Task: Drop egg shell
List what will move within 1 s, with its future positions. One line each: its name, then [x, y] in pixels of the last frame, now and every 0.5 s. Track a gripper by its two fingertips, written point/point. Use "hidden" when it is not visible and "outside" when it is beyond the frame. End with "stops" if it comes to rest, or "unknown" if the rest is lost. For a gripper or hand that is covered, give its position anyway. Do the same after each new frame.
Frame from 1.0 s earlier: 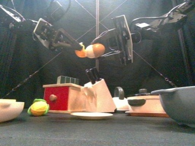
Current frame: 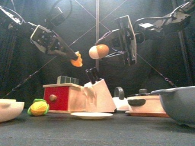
orange egg shell piece: [77, 60] [63, 78] [63, 82]
robot's left gripper: [78, 60]/[74, 56] [68, 73]/[61, 73] [68, 76]/[61, 76]

